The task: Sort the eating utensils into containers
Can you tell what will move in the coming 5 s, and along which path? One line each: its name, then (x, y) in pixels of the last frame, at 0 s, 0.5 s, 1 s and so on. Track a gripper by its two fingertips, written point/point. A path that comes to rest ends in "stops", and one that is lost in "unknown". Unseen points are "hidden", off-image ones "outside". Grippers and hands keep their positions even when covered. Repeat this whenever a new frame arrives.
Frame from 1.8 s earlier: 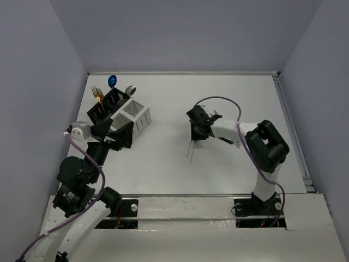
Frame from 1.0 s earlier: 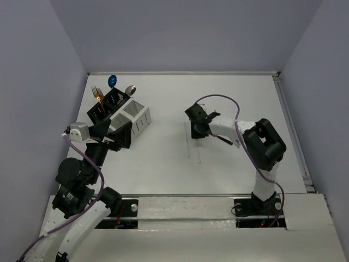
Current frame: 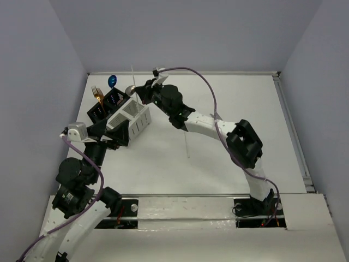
white chopstick: (135, 89) (118, 91) (109, 106) (112, 111) stops
white chopstick: (187, 140) (187, 140) (187, 140) (187, 140) (187, 140) (187, 140) (187, 140) (188, 138) (187, 136) (144, 97) (111, 95)
robot's right gripper: (136, 87)/(136, 87) (113, 89)/(113, 89) (110, 104)/(110, 104) (107, 112)/(115, 104) (140, 107)/(148, 102) (181, 129)/(189, 127) (185, 138)/(190, 137) (186, 136)/(186, 136) (187, 133)/(187, 133) (144, 96)/(144, 96) (109, 97)/(109, 97)

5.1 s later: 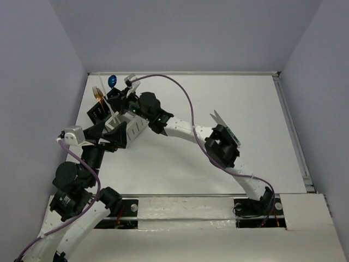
white chopstick: (106, 96) (110, 102) (114, 107) (118, 112) stops
gold knife with dark handle: hidden hidden hidden (215, 135) (215, 135) (215, 135) (217, 134) (204, 126) (171, 105) (135, 91) (127, 90)
robot's right gripper: (108, 99)/(108, 99) (111, 103)/(111, 103) (110, 111)/(117, 104) (165, 101)/(170, 98) (218, 134)/(225, 133) (217, 135)/(224, 133) (217, 138)/(220, 137) (216, 138)/(216, 138) (178, 114)/(178, 114) (131, 92)/(131, 92) (128, 93)/(128, 93)

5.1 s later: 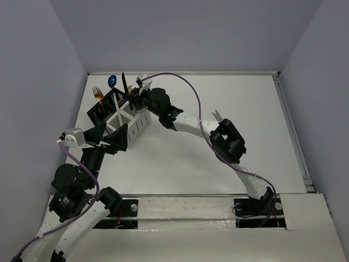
gold knife with dark handle: (127, 91) (131, 97) (134, 102) stops
silver knife with pink handle: (225, 130) (225, 130) (225, 130) (225, 130) (224, 129) (222, 128) (221, 128) (221, 128) (216, 128) (174, 96) (131, 83)
robot's right gripper: (128, 95)/(128, 95) (126, 100)/(135, 93) (170, 99)/(178, 97) (227, 127)/(232, 128) (226, 134)/(232, 135) (225, 134)/(227, 134) (220, 132)/(228, 132) (220, 131)/(225, 131) (217, 131)/(218, 131) (177, 104)/(178, 103) (129, 89)/(130, 89)

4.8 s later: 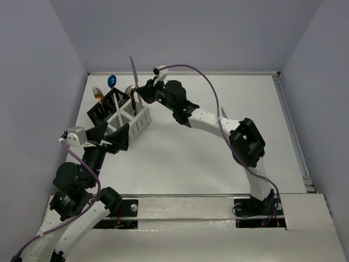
silver knife with pink handle: (136, 82) (124, 84) (129, 98) (133, 100) stops
silver knife with green handle: (231, 126) (231, 126) (231, 126) (231, 126) (231, 126) (231, 126) (222, 121) (183, 101) (132, 81) (129, 89) (133, 97)
robot's right gripper: (137, 88)/(138, 87) (125, 88)/(126, 88) (124, 94)/(131, 90) (152, 94)/(159, 91) (230, 120)/(241, 122) (228, 127)/(236, 128) (229, 126)/(229, 126) (183, 100)/(183, 100) (132, 82)/(132, 82) (127, 88)/(127, 88) (123, 94)/(135, 86)

